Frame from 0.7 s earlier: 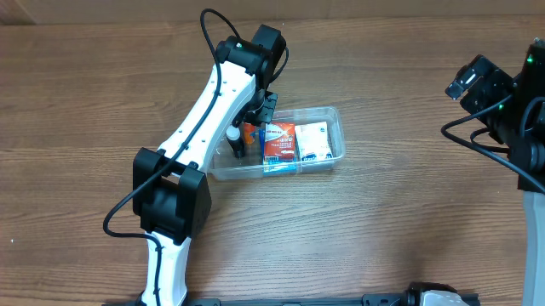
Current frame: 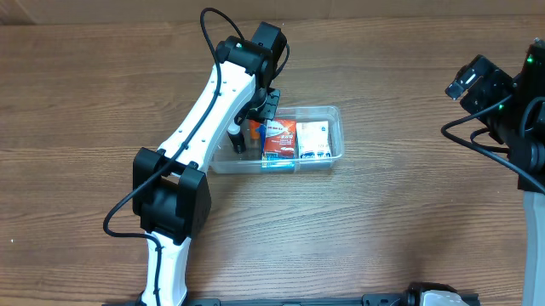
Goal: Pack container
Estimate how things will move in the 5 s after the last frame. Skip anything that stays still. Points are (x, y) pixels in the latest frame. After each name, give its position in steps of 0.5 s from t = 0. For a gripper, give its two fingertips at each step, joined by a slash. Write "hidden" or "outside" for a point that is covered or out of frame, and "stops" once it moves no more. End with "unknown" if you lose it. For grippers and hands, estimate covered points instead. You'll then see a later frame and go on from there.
robot's left gripper: (252, 117)/(260, 118) (247, 113)/(260, 116) (244, 114)/(261, 117) (243, 111)/(260, 114) (222, 86)/(240, 88) (51, 74)/(93, 61) (36, 89)/(107, 67) (36, 89)/(107, 67) (9, 114)/(91, 93) (93, 153)/(149, 140) (123, 197)/(172, 187)

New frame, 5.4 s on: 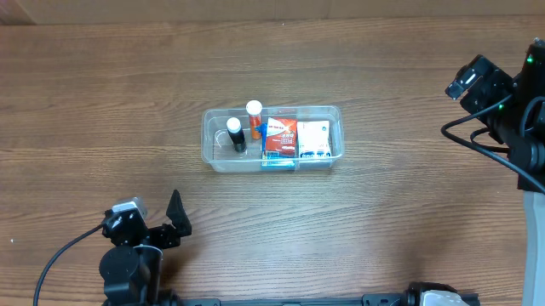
robot's left gripper: (131, 202)/(177, 192) (140, 209)/(183, 199) stops
robot's right gripper: (471, 67)/(522, 100) (471, 67)/(522, 100) (470, 69)/(521, 101) (489, 93)/outside (436, 164)/(489, 179) (408, 176)/(454, 186) (394, 180)/(435, 188) (392, 181)/(433, 188) (398, 178)/(442, 182) (385, 183)/(429, 179) (372, 192)/(416, 177)

